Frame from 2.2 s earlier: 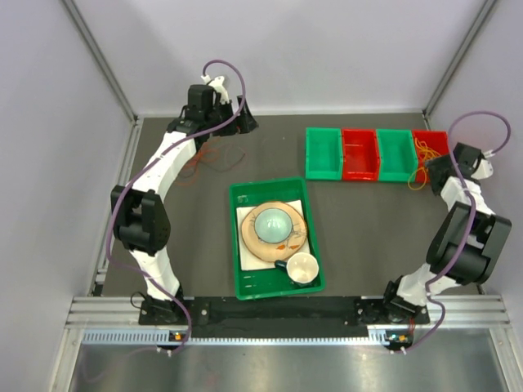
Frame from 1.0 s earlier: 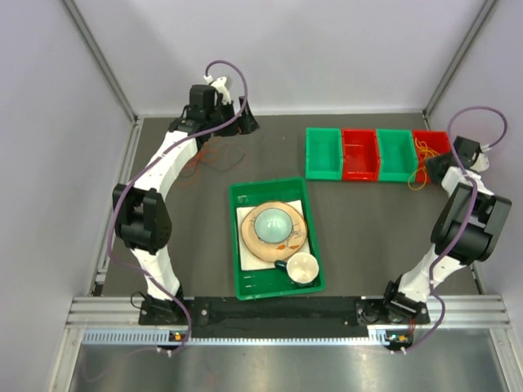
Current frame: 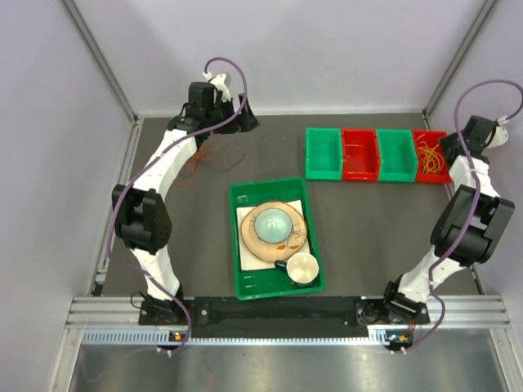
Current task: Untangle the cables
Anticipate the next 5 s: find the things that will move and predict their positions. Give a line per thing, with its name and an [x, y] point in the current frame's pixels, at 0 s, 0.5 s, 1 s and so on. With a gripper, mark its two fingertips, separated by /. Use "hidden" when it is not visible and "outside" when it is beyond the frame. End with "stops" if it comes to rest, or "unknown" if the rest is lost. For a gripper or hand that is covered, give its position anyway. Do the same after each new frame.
thin pink cable: [223, 155] [223, 155] [223, 155] [223, 155] [223, 155] [224, 155] [227, 155] [239, 116] [248, 72] [250, 68] [244, 69]
robot's left gripper: [236, 126]/[259, 124] [239, 125]/[261, 122] [242, 127]/[265, 125] [242, 127]/[265, 125] [236, 132]/[259, 129] [205, 132]/[231, 129] [233, 153]/[233, 153] [239, 80]/[239, 80] [247, 38]/[247, 38] [249, 31]/[249, 31] [242, 27]/[242, 27]
robot's right gripper: [444, 142]/[444, 142] [436, 143]/[436, 143] [428, 144]/[432, 150] [436, 118]/[442, 126] [417, 115]/[428, 125] [343, 125]/[361, 131] [336, 136]/[354, 142] [332, 134]/[349, 141] [300, 137]/[316, 141] [241, 155]/[254, 151] [208, 132]/[222, 125]

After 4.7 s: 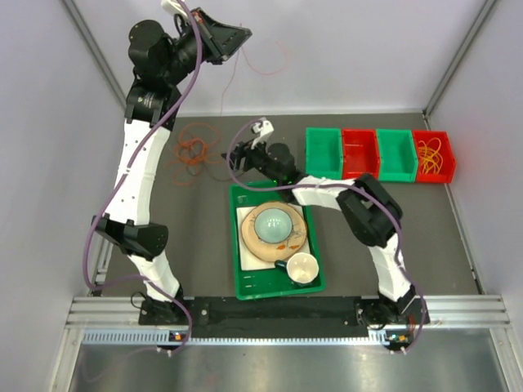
orange cable: [195, 147] [193, 148] [203, 151] [271, 151] [278, 154] [266, 158] stops
orange cable: [190, 166] [189, 166] [193, 167] [237, 167] [255, 166] [258, 165] stops
thin pink cable: [248, 68] [241, 70] [226, 71] [233, 65] [240, 76] [240, 86] [238, 94] [242, 124] [245, 151] [247, 158] [247, 158]
thin dark brown cable: [212, 171] [210, 170] [212, 169] [260, 159] [264, 157] [253, 158] [252, 158] [249, 159] [247, 159] stops
robot's left gripper: [248, 30]/[248, 30] [237, 25]/[237, 25] [212, 26]/[212, 26] [207, 61]/[207, 61] [214, 100]/[214, 100] [237, 127]/[247, 125] [254, 127]/[265, 130] [248, 118]/[248, 118] [227, 73]/[227, 73] [238, 145]/[251, 143] [251, 143]/[262, 142]
robot's right gripper: [223, 152]/[236, 145] [207, 121]/[214, 118] [230, 139]/[230, 139] [270, 56]/[270, 56] [239, 68]/[239, 68] [241, 72]/[241, 72] [242, 75]/[242, 75] [244, 80]/[265, 82] [264, 115]/[285, 115] [272, 154]/[292, 152] [280, 136]/[301, 135]

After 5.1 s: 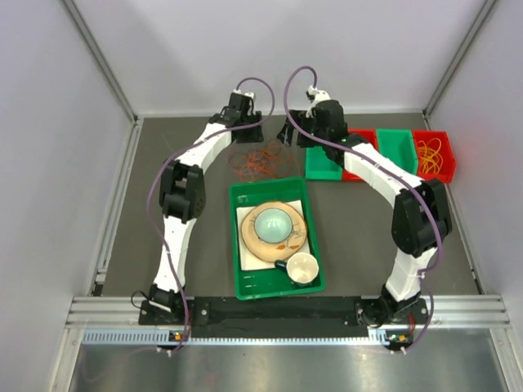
orange cable: [264, 159] [264, 159] [264, 160] [262, 163] [261, 164] [261, 164] [261, 164] [261, 164] [262, 160] [274, 116] [269, 114]
thin pink cable: [247, 158] [246, 156] [243, 138] [227, 112] [213, 100] [180, 90] [172, 86] [169, 83] [169, 85] [146, 105] [156, 98]
robot's left gripper: [252, 141]/[263, 141] [256, 151]/[256, 151] [238, 104]/[238, 104] [215, 56]/[215, 56] [196, 50]/[196, 50] [161, 43]/[161, 43] [139, 33]/[139, 33] [139, 26]/[139, 26] [139, 30]/[139, 30] [91, 44]/[91, 44] [84, 27]/[84, 27]
robot's right gripper: [279, 136]/[300, 136] [279, 136]/[298, 136] [263, 147]/[282, 146] [251, 162]/[264, 160] [254, 166]/[259, 165] [257, 161]/[257, 161] [246, 144]/[254, 141] [253, 171]/[260, 168] [259, 164]/[259, 164] [281, 83]/[281, 83] [277, 95]/[277, 95]

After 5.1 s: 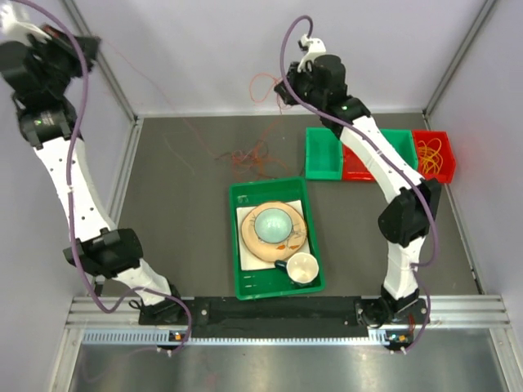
orange cable: [268, 114] [264, 93] [264, 93] [263, 94] [264, 94] [285, 79] [329, 47] [357, 38] [363, 37] [378, 42] [403, 51]
orange cable: [259, 166] [261, 166] [261, 166] [261, 166] [261, 166] [256, 166] [244, 165] stops
thin pink cable: [159, 96] [197, 155] [200, 159] [204, 159] [205, 160] [204, 159] [198, 156] stops
thin dark brown cable: [237, 158] [245, 159] [245, 159] [245, 161] [244, 162] [236, 160] [217, 151] [211, 147] stops
robot's left gripper: [101, 39]/[101, 39] [199, 137]/[212, 130] [244, 161]/[256, 161] [251, 149]/[264, 151] [252, 156]/[263, 158] [247, 157]/[247, 157] [207, 147]/[207, 147] [206, 147]/[206, 147] [207, 142]/[207, 142] stops
robot's right gripper: [276, 88]/[276, 88] [268, 63]/[268, 63] [267, 64]/[267, 64] [266, 68]/[266, 68] [270, 67]/[270, 67] [277, 63]/[277, 63] [327, 8]/[327, 8] outside [372, 12]/[372, 12] [391, 19]/[391, 19] [417, 30]/[417, 30]

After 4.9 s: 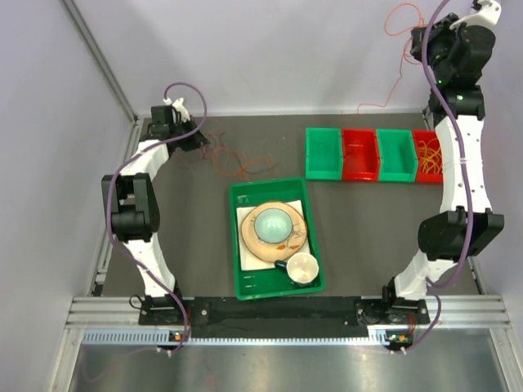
orange cable: [400, 51] [414, 53] [433, 50] [430, 68] [417, 92] [404, 128] [399, 149] [391, 151] stops
robot's left gripper: [209, 142]/[209, 142] [210, 143]/[210, 143] [210, 143]/[210, 143] [212, 144]/[212, 144] [214, 145]/[214, 145] [213, 145]/[213, 145] [213, 145]/[213, 145] [213, 146]/[213, 146] [215, 146]/[215, 146] [218, 149]/[218, 149] [218, 150]/[218, 150]
robot's right gripper: [415, 30]/[415, 30] [430, 25]/[430, 25] [453, 22]/[453, 22] [449, 42]/[449, 42] [431, 67]/[431, 67] [408, 113]/[408, 113] [400, 134]/[400, 134] [397, 126]/[405, 132] [392, 114]/[404, 121] [384, 128]/[396, 136] [384, 129]/[394, 135]

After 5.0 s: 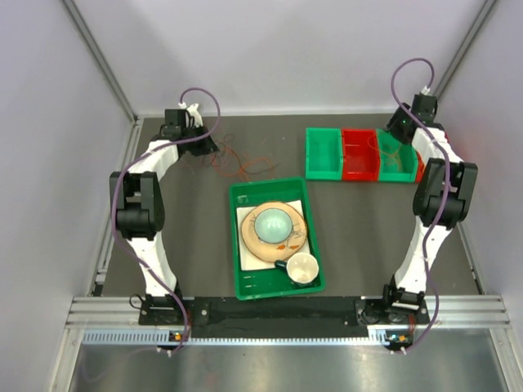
orange cable: [389, 151] [395, 153] [397, 153] [395, 153] [396, 155] [397, 155] [399, 156] [399, 160] stops
robot's right gripper: [384, 129]/[393, 136] [384, 133]/[387, 136] [387, 136]/[387, 136] [395, 129]/[402, 133] [384, 134]/[402, 145] [385, 137]/[400, 146] [389, 140]/[395, 144] [395, 148]/[395, 148] [405, 158]/[405, 158] [399, 136]/[399, 136] [384, 143]/[394, 150]

